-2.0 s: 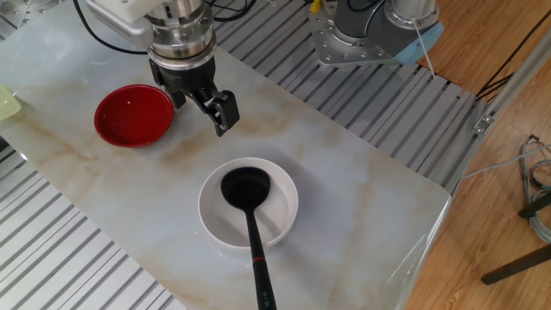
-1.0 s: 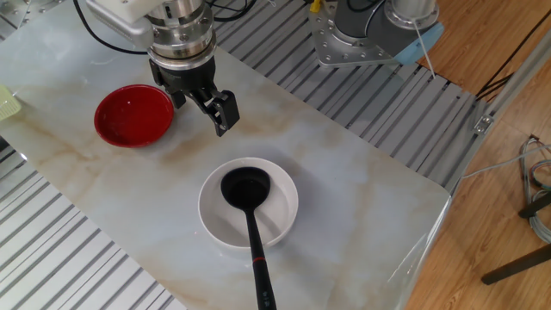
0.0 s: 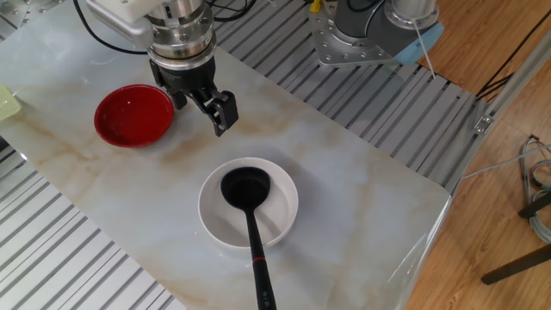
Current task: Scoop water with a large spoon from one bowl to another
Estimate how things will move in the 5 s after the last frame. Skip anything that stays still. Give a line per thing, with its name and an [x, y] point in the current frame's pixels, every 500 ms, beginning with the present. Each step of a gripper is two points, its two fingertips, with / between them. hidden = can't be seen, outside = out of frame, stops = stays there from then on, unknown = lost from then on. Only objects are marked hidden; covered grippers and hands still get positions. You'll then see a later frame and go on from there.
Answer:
gripper: [202, 121]/[202, 121] [181, 130]/[180, 130] [175, 132]/[174, 131] [173, 128]/[172, 128] [172, 129]/[172, 129] [179, 127]/[178, 127] [198, 147]/[195, 147] [205, 167]/[204, 167] [216, 186]/[199, 183] [233, 201]/[201, 197] [248, 227]/[218, 224]

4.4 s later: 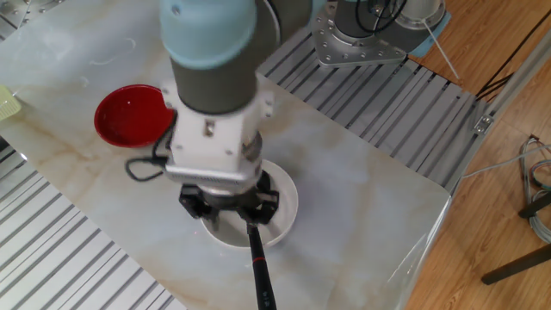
gripper: [247, 225]/[217, 222] [261, 240]/[230, 238] [274, 259]/[244, 258] [276, 268]/[245, 268] [277, 272]/[244, 273] [277, 281]/[245, 282] [275, 287]/[250, 288] [264, 288]/[263, 288] [263, 289]/[262, 289] [261, 285]/[260, 285] [266, 284]/[265, 284]

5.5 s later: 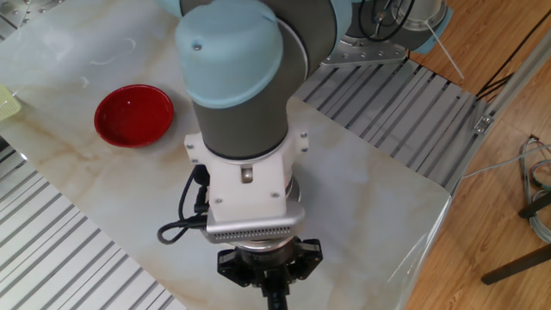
black ladle: [264, 239] [274, 239] [276, 237] [276, 235] [273, 236] [266, 239] [259, 243] [256, 243] [253, 243] [252, 242] [254, 237]
gripper: [277, 288]/[276, 288] [290, 287]/[289, 287] [293, 285]/[293, 285] [294, 282]/[293, 282] [292, 281]/[291, 281] [276, 285]/[275, 285] [270, 288]/[269, 288] [267, 288]/[266, 288] [264, 292]/[263, 292] [261, 288]/[260, 288] [262, 283]/[261, 283]

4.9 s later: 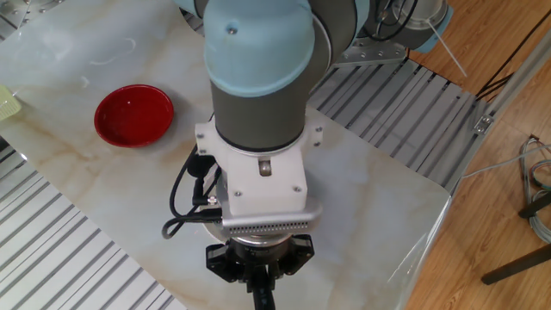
black ladle: [255, 238] [250, 236] [247, 234] [244, 231] [242, 228] [239, 225] [237, 223] [238, 226] stops
gripper: [263, 283]/[262, 283] [257, 282]/[256, 282] [256, 282]/[255, 282] [253, 277]/[252, 277] [250, 273]/[249, 273] [245, 262]/[245, 262] [243, 261]/[242, 261] [245, 263]/[244, 264] [248, 267]/[247, 267] [251, 271]/[250, 271] [250, 264]/[249, 265]

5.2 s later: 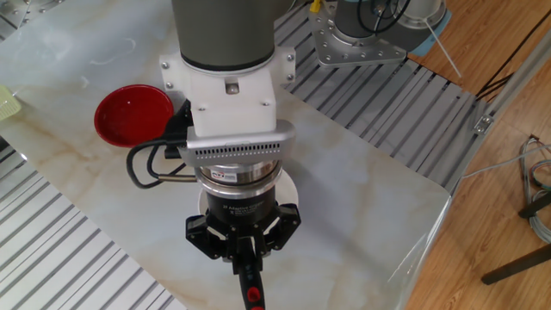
black ladle: [242, 225] [239, 222] [232, 215] [228, 209] [227, 208] [227, 206] [229, 207] [232, 206] [232, 208] [230, 208] [222, 202]
gripper: [250, 264]/[249, 264] [247, 262]/[246, 262] [240, 255]/[239, 255] [235, 249]/[234, 249] [234, 247]/[233, 247] [234, 245]/[233, 245] [235, 246]/[234, 246] [238, 245]/[237, 245] [239, 246]/[238, 246] [236, 248]/[235, 248] [232, 245]/[231, 245]

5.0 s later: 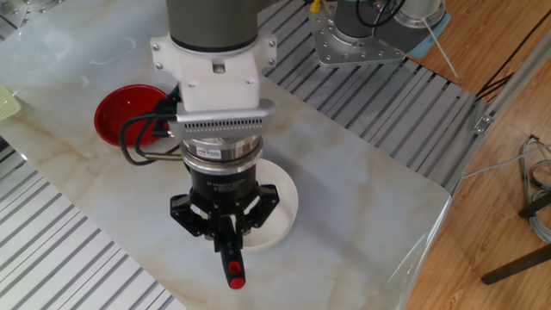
black ladle: [222, 202] [217, 195] [212, 189] [209, 184] [201, 172] [196, 170] [193, 165] [188, 158] [181, 148] [174, 139] [171, 134]
gripper: [231, 244]/[230, 244] [223, 232]/[222, 232] [222, 232]/[221, 232] [219, 229]/[218, 229] [211, 215]/[210, 216] [207, 214]/[206, 214] [205, 212]/[204, 212] [198, 199]/[198, 199] [195, 197]/[194, 197] [186, 186]/[185, 186] [181, 178]/[180, 178]

